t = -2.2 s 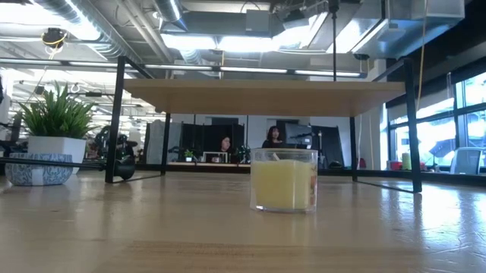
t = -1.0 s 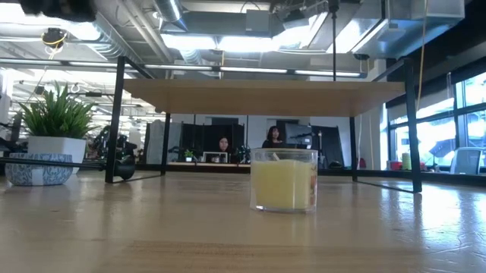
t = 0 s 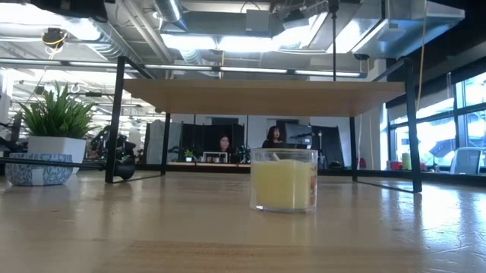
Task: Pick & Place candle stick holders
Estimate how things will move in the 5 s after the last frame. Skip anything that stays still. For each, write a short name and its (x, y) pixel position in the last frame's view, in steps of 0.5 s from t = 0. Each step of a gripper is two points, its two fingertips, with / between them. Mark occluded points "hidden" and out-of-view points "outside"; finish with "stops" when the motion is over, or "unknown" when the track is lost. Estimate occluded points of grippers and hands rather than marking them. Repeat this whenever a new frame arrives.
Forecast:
blue and white patterned candle holder: (39, 169) (39, 169) (39, 169) (39, 169) (39, 169) (39, 169) (38, 169) (37, 169) (40, 110) (43, 52) (96, 13)
black candlestick with flared cup: (67, 165) (67, 165) (67, 165) (67, 165) (67, 165) (67, 165) (67, 165) (67, 165) (64, 165) (61, 165) (53, 166)
robot's left gripper: (105, 22)/(110, 6) (33, 59)/(45, 55) outside/(17, 115) (9, 146)/(28, 143) (9, 150)/(26, 148) (14, 149)/(23, 148) (12, 153)/(24, 152) (9, 164)/(18, 163) (3, 156)/(3, 155) (28, 73)/(28, 73) (84, 22)/(84, 21)

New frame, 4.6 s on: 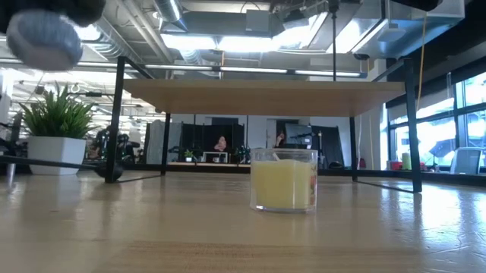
blue and white patterned candle holder: (44, 40) (109, 6) (169, 33) (167, 46) (166, 53) (165, 60) (161, 67) stops
black candlestick with flared cup: (61, 165) (52, 166) (41, 166) (36, 166) stops
robot's left gripper: (33, 55)/(34, 54) (102, 20)/(102, 20) (164, 43)/(164, 43) (172, 55)/(172, 55) (179, 67)/(179, 67) (172, 67)/(172, 67) (167, 74)/(166, 74) (168, 77)/(168, 77) (164, 70)/(163, 69) (173, 46)/(172, 43) outside

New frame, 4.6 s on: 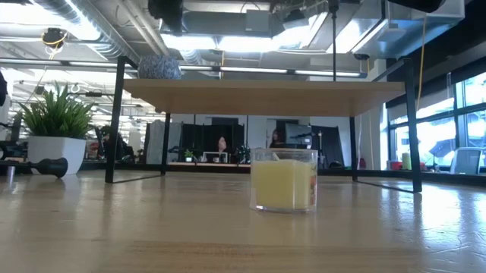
robot's left gripper: (179, 35)/(179, 30) outside outside (197, 60)/(197, 60) (196, 68)/(196, 68) (181, 69)/(181, 69) (212, 46)/(212, 46) outside outside outside outside

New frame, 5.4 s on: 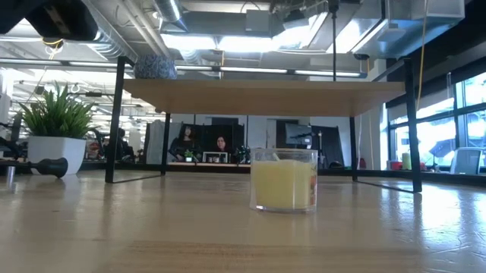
robot's left gripper: outside outside outside outside (4, 35)/(4, 35) (8, 36)/(8, 36) (18, 40)/(18, 40) (63, 25)/(63, 25) outside outside outside

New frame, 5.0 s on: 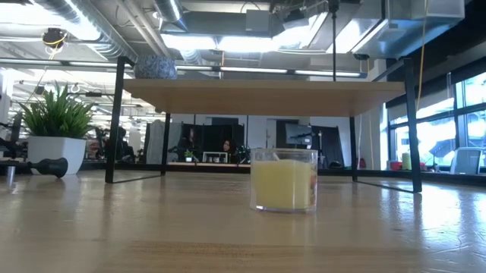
black candlestick with round base: hidden hidden (364, 12) (355, 29) (357, 38) (361, 39) (362, 40) (361, 41) (358, 41) stops
robot's right gripper: outside outside outside (346, 19)/(346, 20) (352, 25)/(352, 26) (357, 29)/(357, 29) (358, 30)/(358, 31) (355, 32)/(355, 33) (352, 38)/(352, 38) (353, 38)/(353, 38) (353, 38)/(355, 43)

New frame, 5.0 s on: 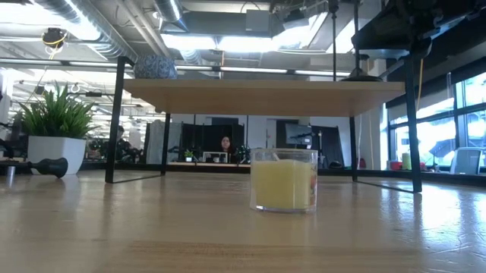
robot's left gripper: outside outside outside outside (256, 18)/(256, 18) (272, 65)/(272, 65) (297, 30)/(297, 30) outside outside outside outside
robot's right gripper: (353, 38)/(355, 43) (356, 29)/(358, 35) (380, 6)/(378, 14) outside/(468, 7) outside outside outside outside outside outside outside

